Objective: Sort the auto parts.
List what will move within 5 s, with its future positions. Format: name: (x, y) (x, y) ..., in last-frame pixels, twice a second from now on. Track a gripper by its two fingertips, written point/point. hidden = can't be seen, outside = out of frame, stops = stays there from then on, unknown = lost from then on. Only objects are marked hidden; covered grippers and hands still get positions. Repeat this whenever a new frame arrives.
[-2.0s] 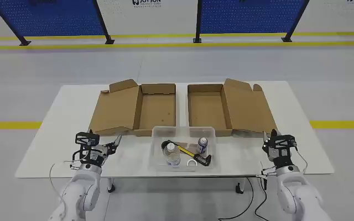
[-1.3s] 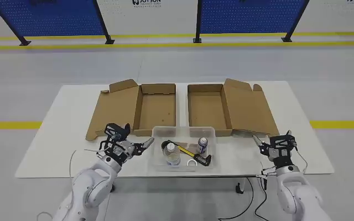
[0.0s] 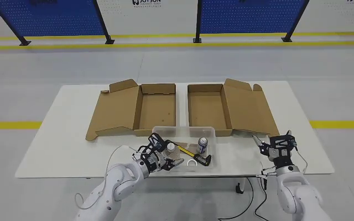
clear plastic water bottle: (173, 156) (173, 155) (176, 154) (177, 152) (179, 153) (174, 144) (161, 118) (152, 108) (148, 106) (146, 108) (145, 109)
robot's left gripper: (165, 140)/(183, 162) (167, 142)/(184, 162) (172, 144)/(184, 157) (172, 140)/(184, 153) (175, 139)/(187, 157) (172, 139)/(185, 156) (153, 106)/(169, 116) (143, 99)/(160, 106) (140, 99)/(156, 104) (138, 99)/(154, 105) (131, 96)/(157, 104)

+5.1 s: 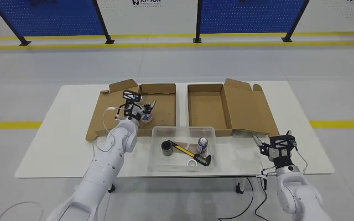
small spray can: (202, 146) (202, 146) (202, 146) (202, 146) (202, 146) (202, 146) (203, 145) (204, 145) (207, 145) (202, 139) (187, 134)
robot's left gripper: (129, 94)/(157, 101) (143, 97)/(171, 109) (177, 126)/(199, 149) (187, 135)/(208, 158) (191, 136)/(211, 159) (195, 136)/(214, 159) (198, 135)/(216, 156) (202, 135)/(216, 151) (206, 137)/(213, 145) (203, 130)/(211, 138) (182, 124)/(191, 133)

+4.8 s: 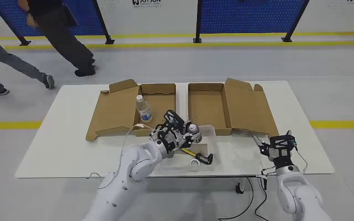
small spray can: (195, 133) (176, 134) (165, 124) (155, 116) (149, 115) (147, 117) (146, 119) (144, 121) stops
robot's left gripper: (191, 124)/(200, 133) (171, 125)/(181, 133) (156, 114)/(167, 121) (151, 110)/(161, 115) (144, 108)/(154, 113) (141, 110)/(151, 114) (141, 113)/(151, 116) (135, 112)/(152, 118) (133, 108)/(158, 117) (134, 110)/(161, 121) (132, 120)/(159, 134)

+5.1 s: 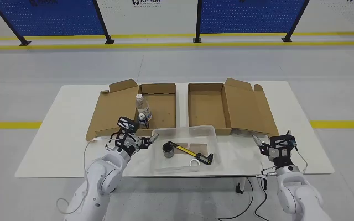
black cylindrical cup: (168, 150) (168, 150) (168, 150) (168, 150) (168, 150) (168, 150) (168, 151) (168, 152) (171, 150) (179, 147) (185, 151)
robot's left gripper: (131, 122)/(159, 136) (142, 128)/(167, 146) (164, 136)/(177, 153) (168, 132)/(179, 150) (166, 133)/(175, 147) (163, 134)/(171, 148) (164, 138)/(169, 150) (164, 141)/(169, 152) (169, 144)/(169, 145) (174, 141)/(174, 142) (185, 150)/(186, 150)

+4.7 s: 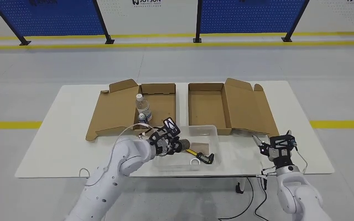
black cylindrical cup: (182, 145) (187, 155) (189, 152) (189, 133) (178, 120) (171, 113) (168, 115) (166, 118) stops
robot's left gripper: (178, 140)/(179, 141) (188, 157)/(188, 158) (185, 151)/(186, 152) (184, 129)/(184, 129) (174, 110)/(175, 111) (163, 110)/(163, 111) (160, 113)/(161, 114) (161, 115)/(162, 116) (162, 117)/(163, 117) (162, 116)/(164, 117) (161, 109)/(175, 116)

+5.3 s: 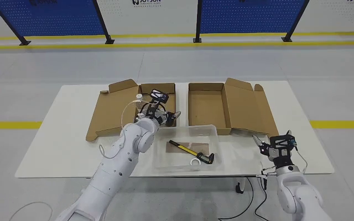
robot's left gripper: (156, 102)/(181, 114) (133, 103)/(162, 111) (94, 116)/(126, 115) (91, 126)/(122, 122) stops
robot's right gripper: (253, 136)/(289, 131) (253, 136)/(289, 131) (253, 136)/(289, 131) (253, 136)/(289, 131) (253, 136)/(289, 131) (243, 123)/(280, 115) (209, 127)/(237, 106) (199, 144)/(220, 125) (207, 144)/(224, 121) (204, 145)/(220, 120) (193, 157)/(211, 133)

